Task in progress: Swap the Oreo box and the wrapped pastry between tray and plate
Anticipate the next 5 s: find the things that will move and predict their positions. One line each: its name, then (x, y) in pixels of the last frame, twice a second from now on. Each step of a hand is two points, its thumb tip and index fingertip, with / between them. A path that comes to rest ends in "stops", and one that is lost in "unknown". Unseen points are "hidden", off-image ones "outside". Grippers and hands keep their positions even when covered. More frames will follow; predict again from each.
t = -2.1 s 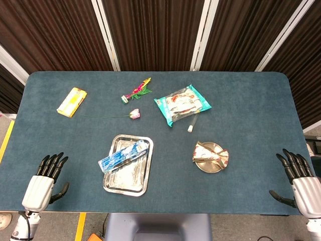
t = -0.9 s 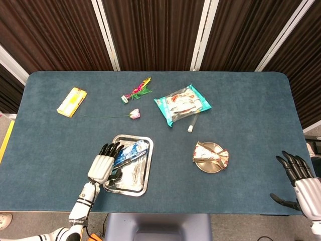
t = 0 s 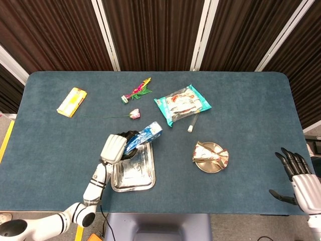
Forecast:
blue Oreo box: (140, 139) (166, 129) (187, 136) stops
gold and red wrapped pastry: (210, 155) (210, 155) (210, 155) (210, 156) (210, 156) (210, 156) (210, 156) (210, 156) (210, 156) (204, 164) (194, 177)
left robot hand: (136, 150)/(139, 133) (160, 138)/(165, 122) (183, 144)/(188, 128) (181, 140)/(189, 117) (172, 143)/(181, 119) (122, 160)/(129, 135) (98, 164)/(102, 139) (93, 161)/(96, 136) (91, 161)/(93, 136) (89, 160)/(92, 135) (87, 159)/(89, 134)
right robot hand: (269, 190)/(275, 153) (271, 185)/(277, 147) (277, 180)/(287, 143) (276, 182)/(285, 144) (265, 183)/(270, 146) (240, 173)/(239, 145) (219, 170)/(216, 145) (214, 166)/(213, 145) (216, 164)/(215, 146) (212, 172)/(210, 154) (204, 184)/(198, 163)

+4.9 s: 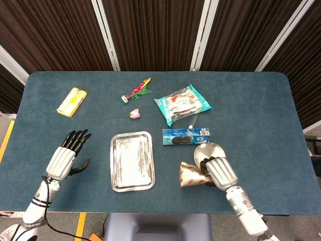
blue Oreo box: (186, 137) (186, 137) (186, 137) (186, 137) (187, 137) (190, 140) (203, 145) (213, 154) (209, 155) stops
gold and red wrapped pastry: (196, 176) (185, 184) stops
left robot hand: (89, 159)/(91, 134) (82, 158)/(84, 133) (82, 157)/(84, 132) (79, 154)/(79, 128) (76, 151)/(76, 126) (77, 152)/(77, 127) (84, 160)/(86, 135) (95, 174)/(100, 149) (104, 187)/(113, 161) (141, 202)/(153, 177) (173, 201)/(187, 177)
right robot hand: (206, 183)/(201, 164) (196, 188)/(183, 161) (213, 178)/(203, 142) (194, 153)/(187, 122) (182, 143)/(178, 118) (189, 145)/(185, 126) (201, 152)/(198, 132) (216, 164)/(214, 140) (228, 168)/(225, 135) (272, 184)/(284, 147) (288, 187)/(305, 149)

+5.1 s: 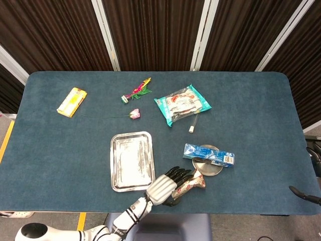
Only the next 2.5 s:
gold and red wrapped pastry: (185, 184) (188, 184) (170, 174) (134, 159) (124, 160) (124, 160)
left robot hand: (179, 200)/(194, 176) (182, 195)/(194, 175) (164, 183)/(173, 167) (132, 168)/(139, 148) (107, 172)/(110, 147) (79, 182)/(80, 155)
right robot hand: (289, 187)/(306, 148) (287, 186)/(301, 147) (283, 186)/(296, 147) (277, 189)/(287, 150) (275, 190)/(284, 153) (276, 192)/(284, 155)

